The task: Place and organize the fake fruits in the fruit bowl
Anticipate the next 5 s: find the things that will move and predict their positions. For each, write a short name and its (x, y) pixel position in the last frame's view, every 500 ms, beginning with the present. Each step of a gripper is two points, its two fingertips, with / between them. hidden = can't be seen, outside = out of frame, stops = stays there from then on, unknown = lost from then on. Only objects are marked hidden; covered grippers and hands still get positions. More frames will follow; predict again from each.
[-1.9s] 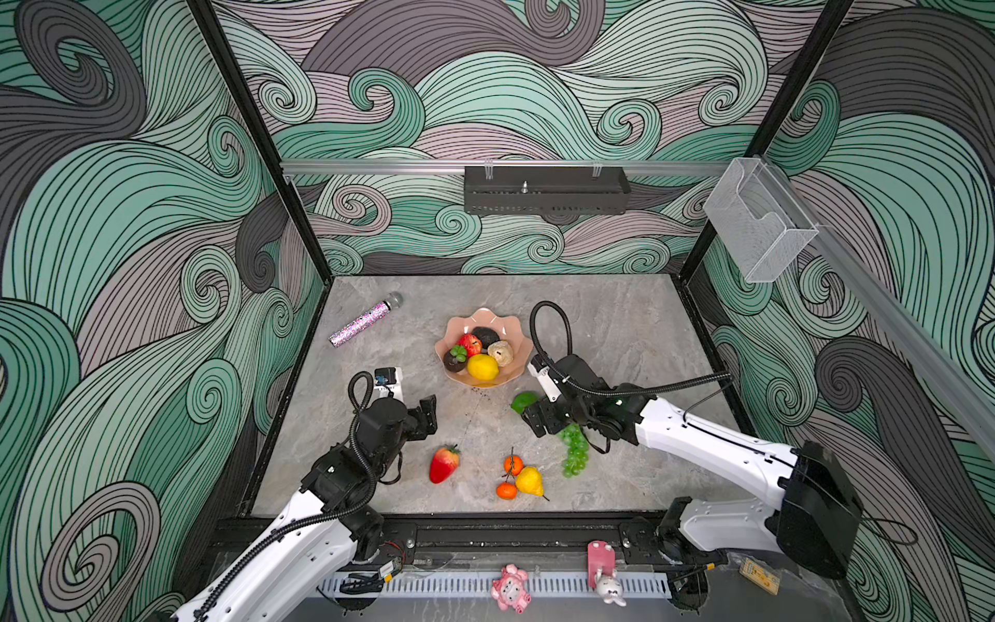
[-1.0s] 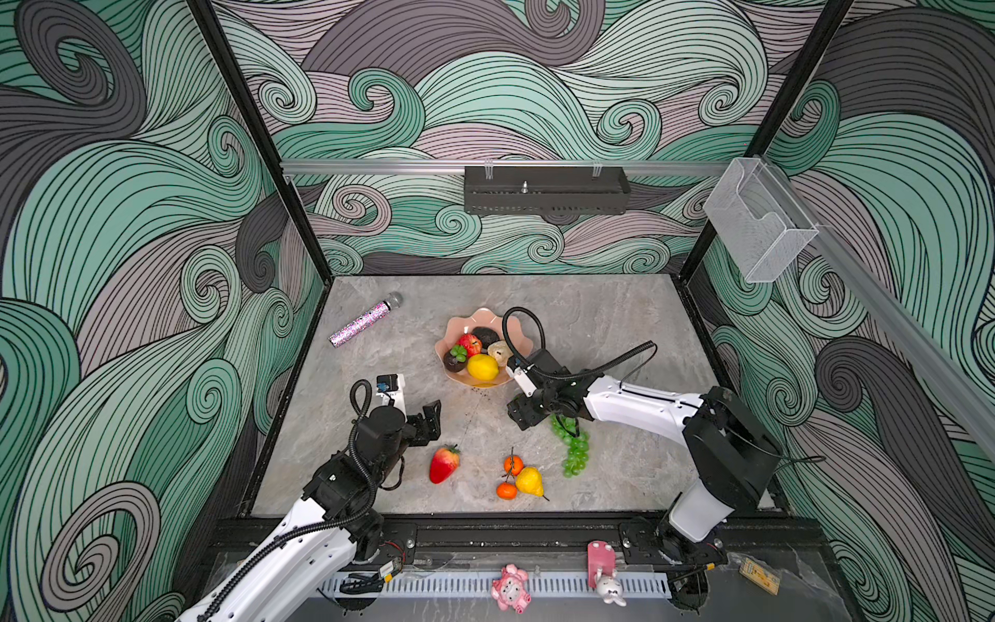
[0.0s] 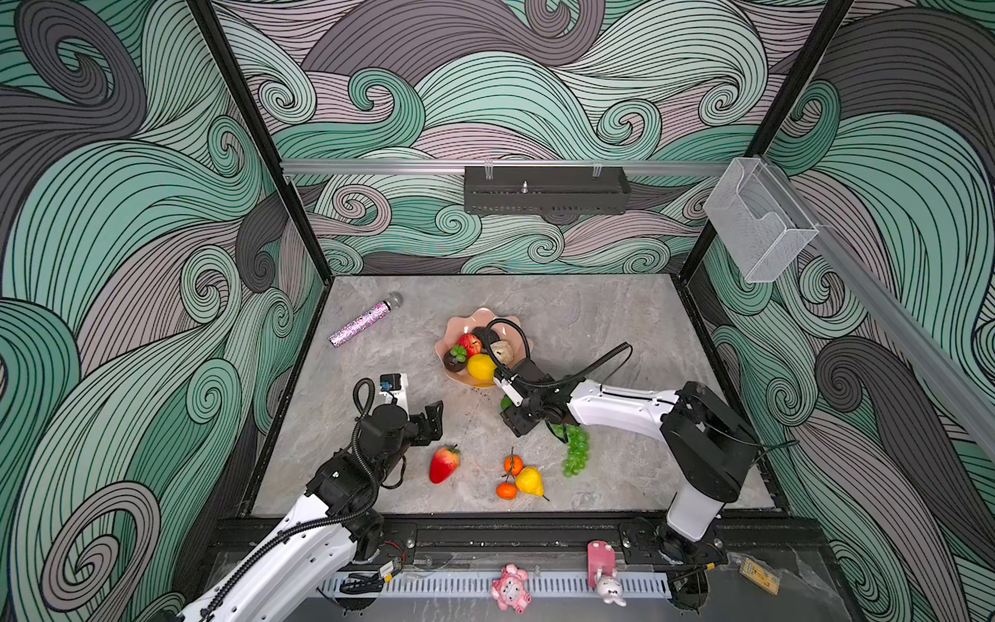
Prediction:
green lime: (512, 404) (510, 404) (508, 411) (491, 404) (485, 398) (494, 382) hidden hidden hidden (507, 367) (507, 367)
robot's left gripper: (407, 406)/(442, 404) (409, 407)/(444, 405) (432, 409)/(462, 405) (464, 400)/(488, 393) (480, 400)/(493, 396) (485, 380)/(499, 378) (510, 355)/(526, 360) (511, 349)/(523, 361) stops
robot's right gripper: (506, 421)/(525, 405) (509, 417)/(521, 407) (507, 424)/(518, 415) (486, 417)/(496, 408) (481, 413)/(492, 404) (498, 414)/(526, 393) (552, 429)/(584, 415) (560, 431)/(591, 421) stops

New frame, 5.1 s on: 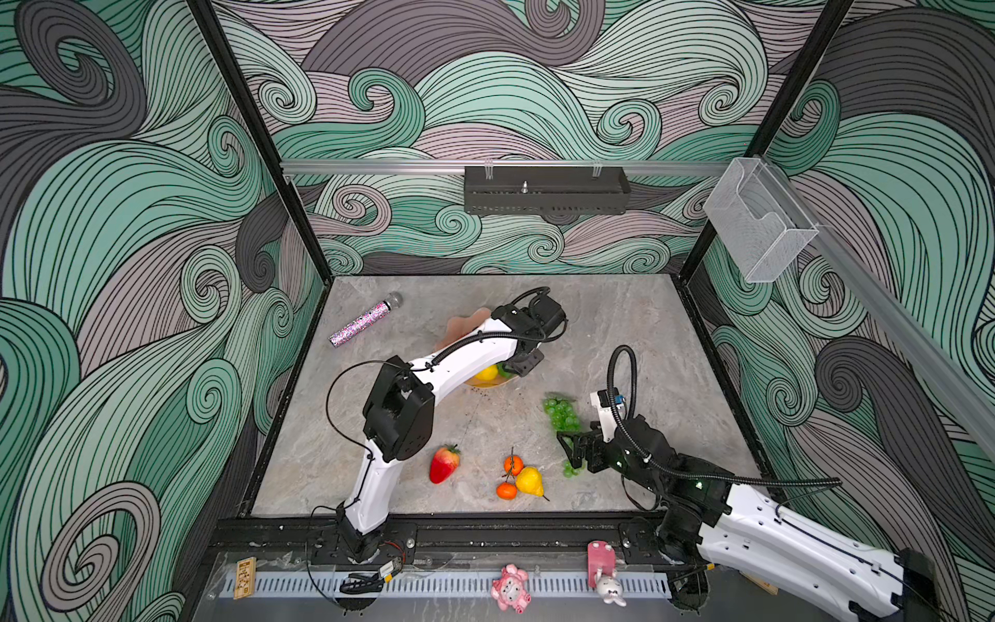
yellow pear: (530, 482) (530, 482) (530, 482) (530, 482) (530, 482) (533, 470) (541, 418) (547, 386) (540, 379) (537, 379) (528, 382)
robot's left gripper: (507, 348)/(523, 364) (481, 363)/(507, 375) (433, 407)/(464, 411) (426, 414)/(458, 416) (421, 415)/(453, 416) (420, 412)/(454, 413) (453, 401)/(482, 406) (508, 401)/(529, 415) (523, 397)/(533, 404) (530, 400)/(531, 401) (517, 396)/(518, 397)
robot's right gripper: (558, 435)/(590, 425) (558, 433)/(590, 423) (546, 449)/(574, 437) (527, 486)/(554, 467) (518, 488)/(542, 470) (521, 485)/(538, 473) (535, 414)/(551, 414) (540, 376)/(549, 386) (535, 374)/(541, 385) (534, 374)/(540, 385) (538, 386)/(566, 391)

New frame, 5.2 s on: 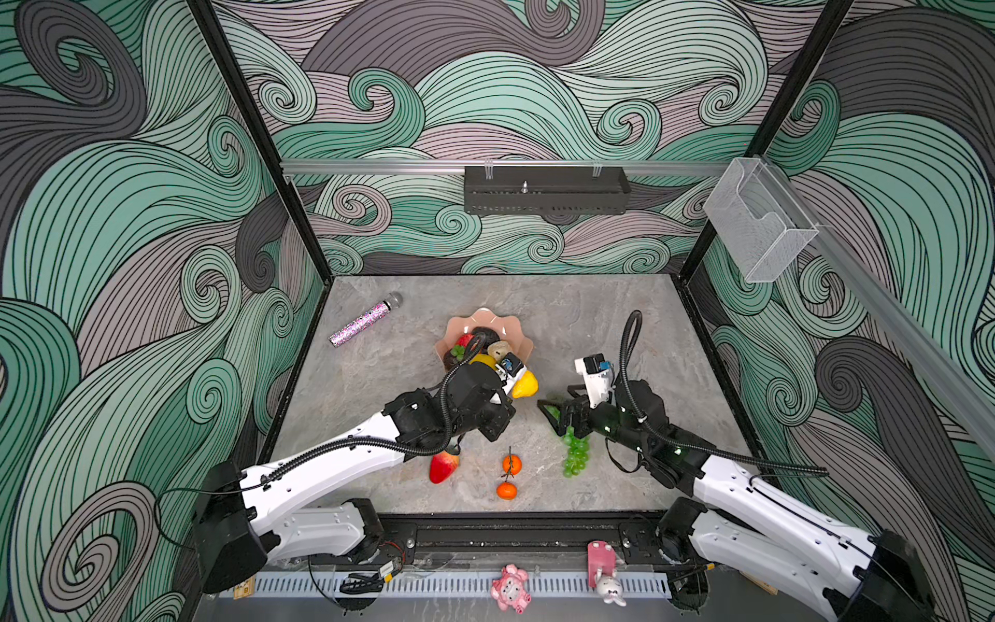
yellow pear: (524, 384) (524, 407) (525, 423) (525, 425) (527, 419) (529, 406) (530, 400) (530, 400) (524, 400) (494, 381) (479, 375)
robot's left gripper: (508, 401)/(510, 402) (506, 426)/(507, 427) (507, 439)/(508, 441) (506, 443)/(507, 444) (501, 420)/(513, 436) (504, 409)/(514, 421) (509, 406)/(518, 415) (512, 402)/(517, 407) (512, 403)/(513, 404) (480, 383)/(482, 384) (473, 366)/(474, 366)
robot's right gripper: (539, 403)/(567, 390) (522, 435)/(538, 402) (518, 443)/(527, 413) (519, 439)/(526, 417) (521, 430)/(529, 411) (524, 412)/(535, 400) (523, 406)/(533, 397) (523, 406)/(533, 396) (521, 409)/(535, 395) (537, 420)/(561, 395) (547, 432)/(573, 411)

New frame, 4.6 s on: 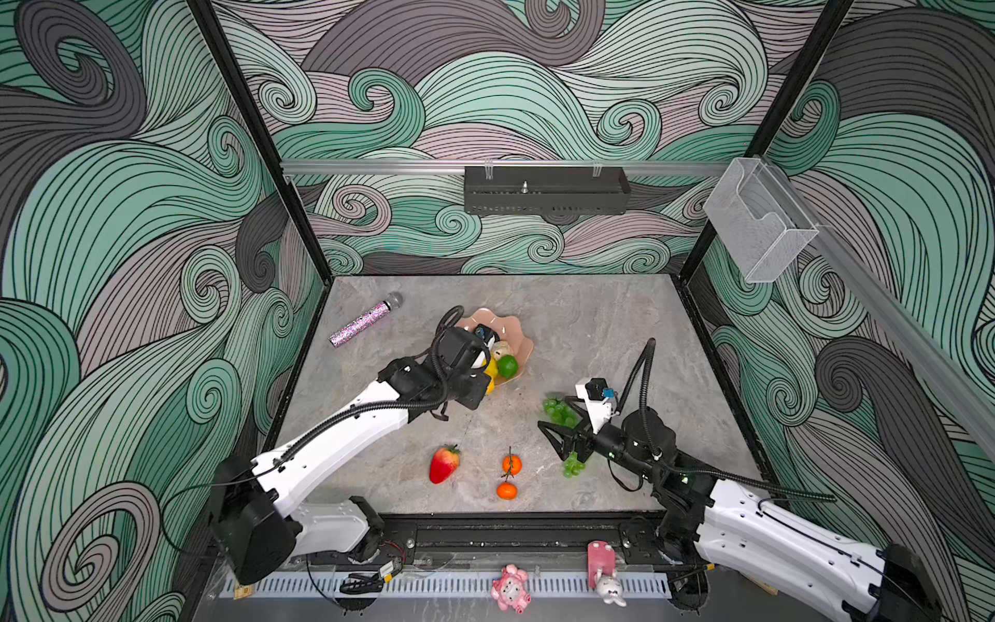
large red strawberry: (445, 463) (445, 463) (445, 463) (445, 463) (445, 463) (445, 463) (445, 463) (445, 463) (467, 444) (496, 424) (515, 421)
robot's left gripper: (476, 379)/(478, 380) (474, 365)/(476, 366) (473, 367)/(475, 368) (468, 364)/(478, 369) (448, 357)/(473, 365) (420, 415)/(452, 415) (424, 456)/(464, 457) (430, 466)/(463, 467) (440, 462)/(463, 463) (487, 424)/(505, 435) (509, 423)/(524, 437)
robot's right gripper: (539, 424)/(563, 400) (550, 432)/(575, 412) (557, 434)/(583, 415) (556, 436)/(582, 417) (556, 423)/(586, 414) (552, 426)/(583, 416) (550, 428)/(581, 417) (551, 426)/(582, 415) (551, 424)/(581, 413) (542, 410)/(562, 403) (529, 411)/(538, 406)

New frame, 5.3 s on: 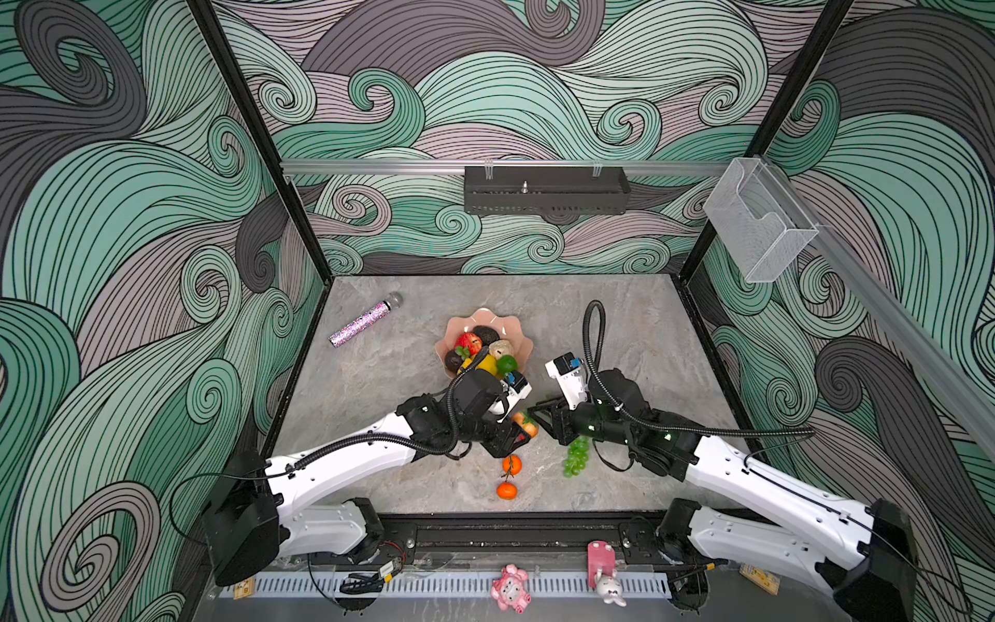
large red strawberry: (522, 425) (527, 404) (532, 384) (533, 368) (527, 358) (522, 349) (519, 352) stops
robot's left gripper: (513, 426)/(528, 440) (515, 427)/(529, 442) (500, 416)/(527, 440) (439, 400)/(477, 417) (425, 409)/(464, 421) stops
robot's right gripper: (528, 412)/(536, 407) (530, 412)/(531, 412) (537, 401)/(538, 401) (539, 334)/(540, 333) (530, 327)/(531, 327) (529, 329)/(530, 329) (528, 338)/(529, 337) (529, 337)/(530, 337) (527, 341)/(528, 341) stops

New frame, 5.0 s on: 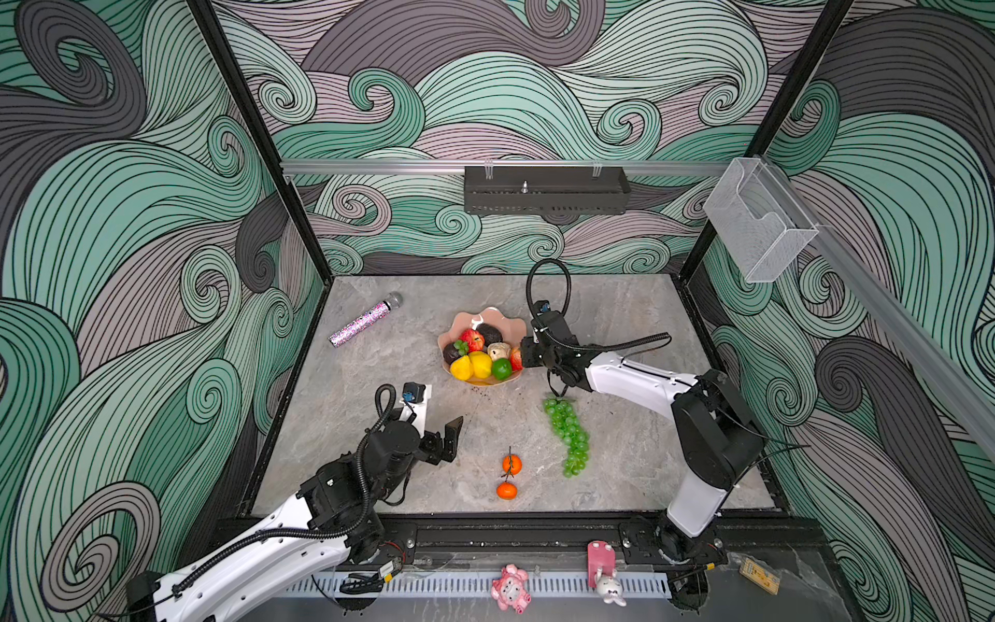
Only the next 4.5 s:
pair of tangerines on a stem: (510, 476) (510, 476) (510, 476) (510, 476) (510, 476) (510, 476) (512, 459) (521, 396) (499, 323) (488, 308)
robot's left gripper: (422, 408)/(462, 419) (425, 410)/(464, 421) (448, 424)/(481, 435) (494, 456)/(518, 468) (498, 449)/(520, 456) (509, 450)/(516, 452) (520, 442)/(522, 443) (533, 370)/(535, 370) (506, 300)/(508, 301) (498, 284)/(499, 285)
robot's right gripper: (522, 344)/(533, 343) (522, 338)/(540, 337) (552, 368)/(576, 363) (570, 418)/(592, 414) (573, 422)/(593, 417) (575, 425)/(595, 420) (575, 426)/(594, 421) (583, 426)/(604, 422) (586, 432)/(607, 428) (586, 436)/(607, 433)

